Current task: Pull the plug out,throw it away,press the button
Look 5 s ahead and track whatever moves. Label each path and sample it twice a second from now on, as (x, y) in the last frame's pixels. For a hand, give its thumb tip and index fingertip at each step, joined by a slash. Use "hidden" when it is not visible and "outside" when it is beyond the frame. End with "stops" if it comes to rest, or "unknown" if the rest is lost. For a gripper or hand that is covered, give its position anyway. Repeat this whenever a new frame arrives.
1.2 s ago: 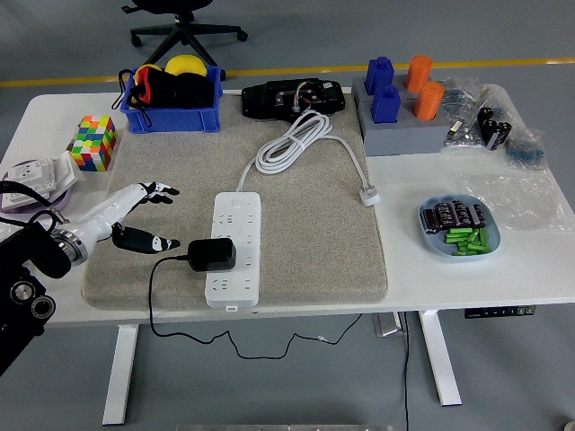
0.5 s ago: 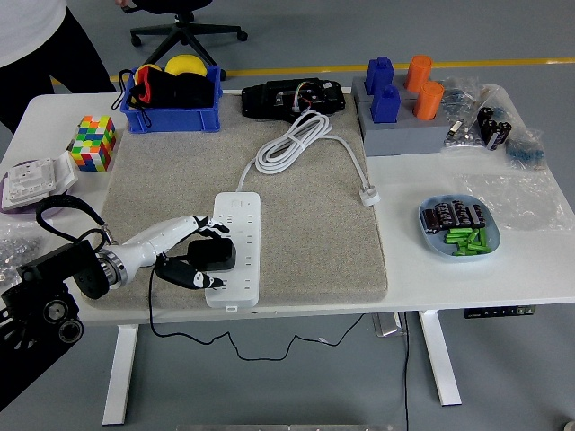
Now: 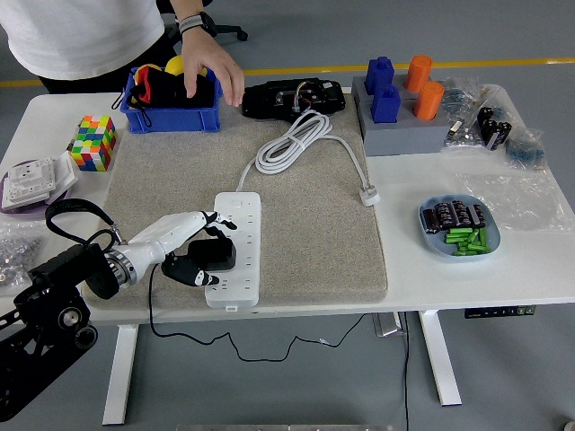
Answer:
black power adapter plug: (211, 254) (213, 256) (217, 238) (159, 204) (148, 218) (142, 224) (142, 224) hidden hidden hidden (142, 224)
black and white robot hand: (217, 280)/(235, 227) (219, 271)/(236, 237) (224, 253)/(237, 220) (169, 216)/(175, 184) (165, 224)/(169, 187) (187, 217)/(190, 163) (222, 220)/(235, 186) (224, 212)/(238, 204) (225, 213)/(238, 210) (218, 197)/(232, 194) (175, 179)/(185, 163)
human hand with watch on the right: (190, 95)/(228, 103) (213, 207)/(261, 218) (217, 199)/(261, 219) (225, 195)/(263, 216) (235, 189)/(262, 204) (235, 189)/(261, 203) (234, 190)/(261, 203) (234, 190)/(261, 202) (234, 190)/(261, 202) (234, 190)/(260, 202) (228, 125)/(247, 131)
human hand on the left: outside (35, 47)/(27, 55) (57, 55)/(50, 63) (75, 54)/(70, 62) (85, 52)/(79, 61) (89, 54)/(84, 63) (90, 57)/(86, 66) (89, 60)/(85, 69) (90, 61)/(86, 70) (87, 58)/(83, 67) (83, 53)/(79, 62)

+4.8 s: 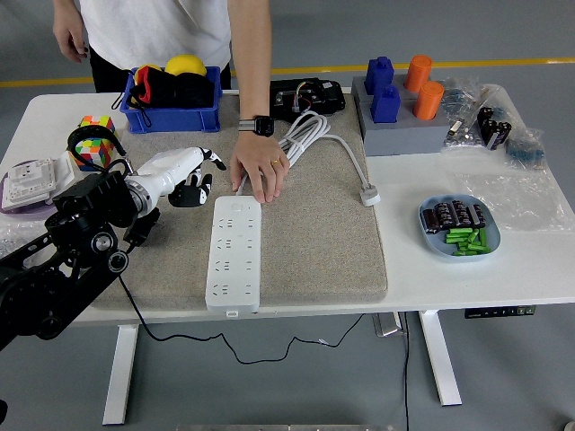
black and white robot hand: (209, 177)/(225, 169) (123, 182)/(125, 154) (91, 188)/(88, 158) (81, 193)/(77, 163) (78, 195)/(73, 163) (76, 198)/(71, 166) (77, 199)/(72, 168) (75, 198)/(71, 167) (74, 197)/(70, 166) stops
human hand with watch on the right: (234, 189)/(261, 202) (217, 28)/(226, 24) outside outside outside outside outside outside outside outside outside

